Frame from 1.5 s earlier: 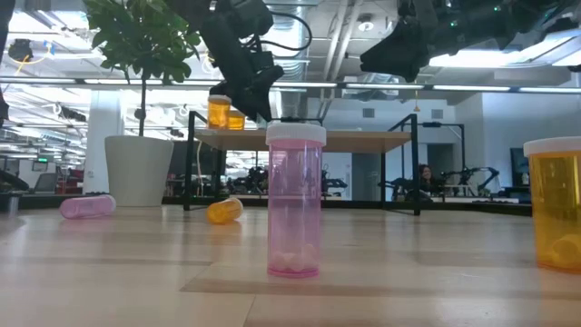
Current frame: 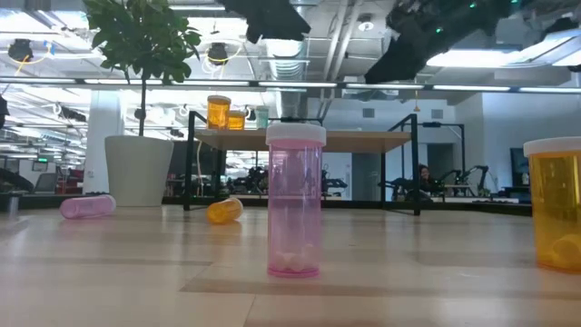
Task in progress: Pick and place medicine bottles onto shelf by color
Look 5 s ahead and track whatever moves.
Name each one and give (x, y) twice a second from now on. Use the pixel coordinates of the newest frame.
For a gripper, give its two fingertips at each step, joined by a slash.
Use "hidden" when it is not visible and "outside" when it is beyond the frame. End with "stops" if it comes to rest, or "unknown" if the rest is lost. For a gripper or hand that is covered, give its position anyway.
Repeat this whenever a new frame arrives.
robot's left gripper: (303, 38)/(308, 31) (274, 20)/(278, 11) (264, 25)/(267, 17) (264, 25)/(267, 18) (264, 27)/(267, 17) (279, 15)/(282, 3) (290, 24)/(297, 16) (317, 40)/(324, 39) (317, 53)/(321, 53) (321, 51)/(323, 50) (319, 59)/(322, 57)
robot's right gripper: (363, 78)/(365, 83) (353, 109)/(354, 113) (351, 133)/(353, 137) (348, 134)/(350, 137) (348, 127)/(350, 129) (343, 76)/(344, 81) (340, 64)/(341, 70) (339, 59)/(339, 66) (339, 58)/(339, 65) (339, 56)/(338, 64) (337, 51)/(337, 59)

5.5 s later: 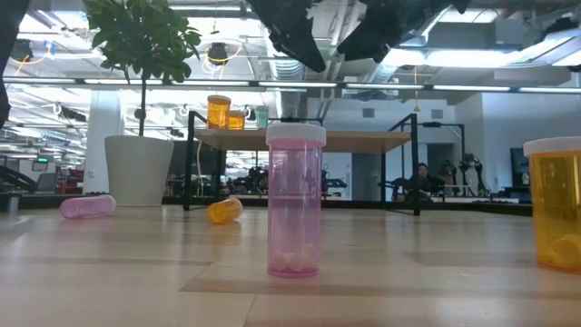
green pill bottle with white cap: (323, 52) (323, 51) (324, 52) (325, 51) (326, 48) (325, 22) (325, 2) hidden hidden hidden (279, 209)
robot's left gripper: (320, 70)/(322, 70) (322, 68)/(326, 66) (326, 65)/(330, 63) (327, 61)/(331, 59) (325, 53)/(327, 52) (327, 32)/(331, 28) outside outside (331, 6)/outside (331, 7)/outside outside
robot's right gripper: (337, 50)/(336, 58) (338, 51)/(337, 59) (338, 51)/(337, 59) (338, 52)/(337, 60) (343, 44)/(342, 53) outside/(366, 13) outside/(376, 6) outside/(336, 19) outside/(315, 18) outside/(315, 23) (333, 34)/(329, 57)

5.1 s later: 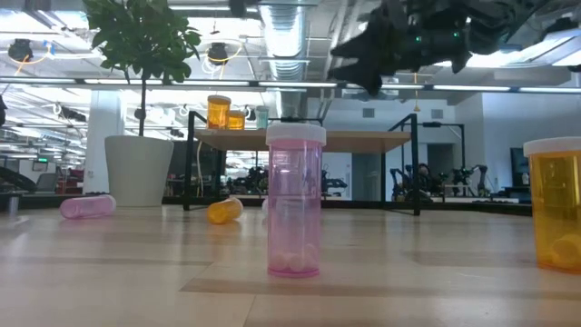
green pill bottle with white cap: (279, 209) (279, 208) (280, 208) (281, 208) (283, 147) (285, 82) (286, 71) (288, 68) stops
robot's left gripper: outside (259, 25)/(262, 19) (258, 33)/(260, 27) (258, 34)/(260, 28) (248, 23)/(250, 18) (245, 32)/(248, 22) (256, 35)/(259, 22) (274, 64)/(276, 51) (283, 65)/(284, 52) (283, 61)/(283, 54) (281, 58)/(281, 52)
robot's right gripper: (330, 50)/(327, 72) (306, 138)/(314, 151) (288, 205)/(303, 205) (294, 219)/(305, 218) (292, 167)/(297, 169) (292, 90)/(296, 96) (296, 76)/(298, 84) (296, 72)/(298, 80) stops

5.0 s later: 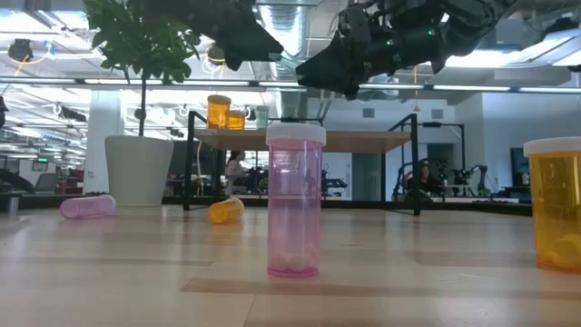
green pill bottle with white cap: (288, 64) (271, 75) (260, 90) (256, 107) (256, 110) stops
robot's left gripper: (281, 58)/(281, 52) (256, 59)/(257, 55) (262, 85)/(263, 84) (254, 96)/(255, 95) (254, 101)/(255, 100) (258, 99)/(259, 98) (260, 92)/(263, 92) (266, 8)/(267, 1) outside (170, 68)/(172, 57) (74, 168)/(81, 163)
robot's right gripper: (296, 71)/(298, 82) (315, 68)/(317, 83) (314, 69)/(317, 84) (315, 71)/(317, 86) stops

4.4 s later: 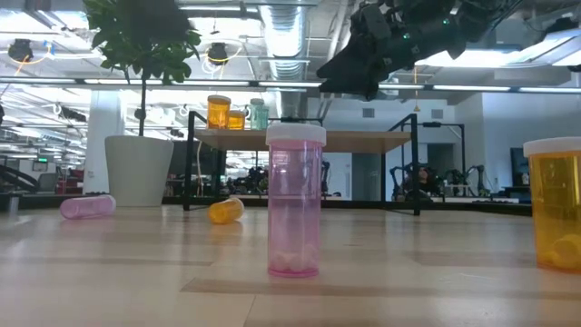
pink pill bottle with white cap: (88, 206) (94, 207) (100, 207) (100, 207) (137, 171) (219, 80) (268, 3) (298, 24) (295, 19) (296, 23) (296, 27)
robot's left gripper: (194, 40)/(195, 29) (76, 155)/(81, 151) (62, 206)/(81, 200) (76, 217)/(95, 209) (103, 206)/(108, 203) (221, 82)/(222, 73) (275, 7)/outside (297, 37)/(298, 28) (297, 33)/(297, 24) (298, 37)/(298, 28) (297, 41)/(298, 29)
robot's right gripper: (316, 74)/(319, 90) (317, 73)/(319, 90) (317, 72)/(319, 88) (317, 72)/(319, 88) (316, 70)/(318, 87) (335, 36)/(335, 53) outside/(339, 5) outside/(317, 12) outside/(293, 26) outside/(293, 22) (296, 3)/(294, 17)

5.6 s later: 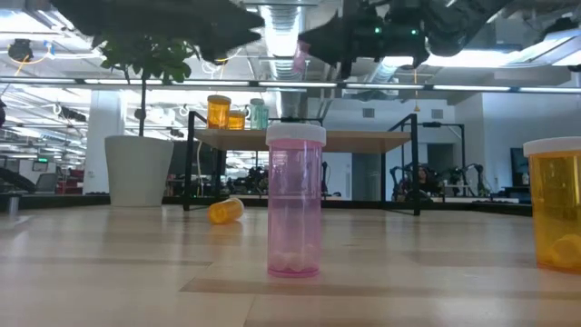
pink pill bottle with white cap: (302, 53) (298, 90) (299, 116) (303, 128) stops
robot's left gripper: (262, 38)/(265, 26) (247, 18)/(250, 6) (248, 27)/(250, 16) (248, 27)/(250, 16) (248, 29)/(250, 17) (248, 29)/(250, 16) (249, 3)/outside outside outside outside outside
robot's right gripper: (298, 36)/(300, 46) (297, 79)/(301, 86) (293, 113)/(298, 118) (297, 119)/(302, 123) (297, 118)/(305, 125) (309, 95)/(316, 105) (319, 37)/(322, 54) outside/(341, 5) outside/(337, 23) outside/(307, 47) outside/(269, 74)

